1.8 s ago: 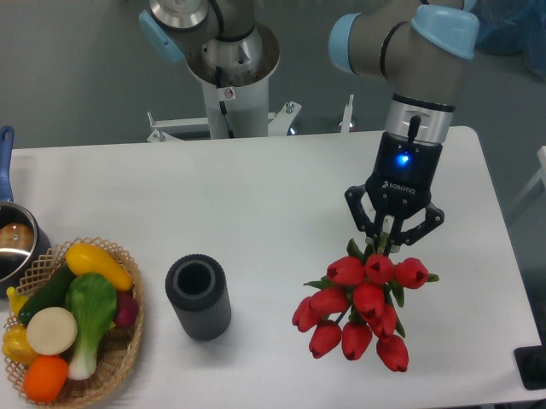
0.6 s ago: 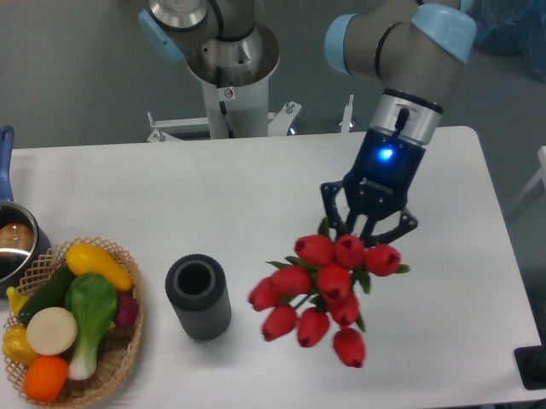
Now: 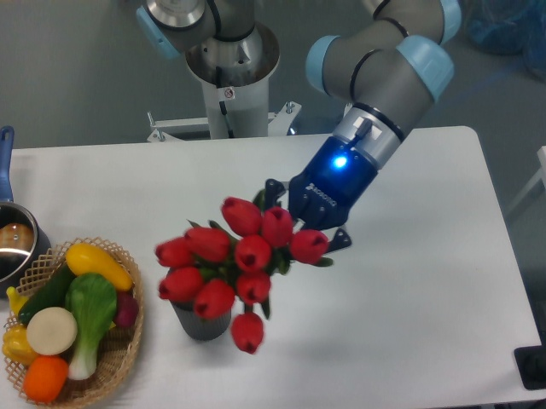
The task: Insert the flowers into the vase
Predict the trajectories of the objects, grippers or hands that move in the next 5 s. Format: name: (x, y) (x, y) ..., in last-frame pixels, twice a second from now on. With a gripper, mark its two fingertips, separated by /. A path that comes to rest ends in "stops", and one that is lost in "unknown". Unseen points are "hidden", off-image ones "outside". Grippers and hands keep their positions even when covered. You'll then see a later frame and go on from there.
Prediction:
red tulip bouquet: (240, 262) (197, 222) (173, 197) (165, 185) (170, 186) (174, 198) (180, 217) (185, 235) (186, 243) (186, 248) (191, 250)
gripper: (272, 275)/(265, 269) (215, 261)/(210, 254) (196, 246)/(191, 240) (182, 245)/(178, 239) (181, 241)/(177, 236) (184, 247)/(180, 241) (189, 265)/(185, 259) (192, 274)/(188, 268) (192, 276)/(188, 269) (195, 282)/(190, 275) (197, 284)/(190, 275)

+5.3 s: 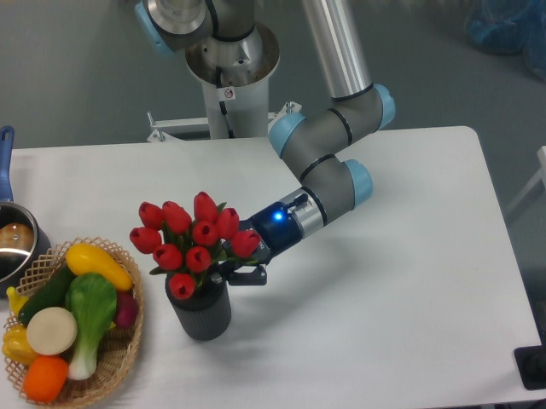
red tulip bouquet: (195, 251) (205, 251) (202, 250) (199, 249) (199, 250) (206, 254) (201, 258) stops
gripper: (197, 285)/(190, 274) (198, 285)/(189, 272) (199, 286)/(190, 272) (198, 283)/(190, 270) (200, 284)/(191, 270) (203, 287)/(189, 265) (207, 288)/(188, 259) (211, 290)/(187, 254) (218, 291)/(190, 250) (244, 282)/(213, 243) (308, 277)/(271, 244)

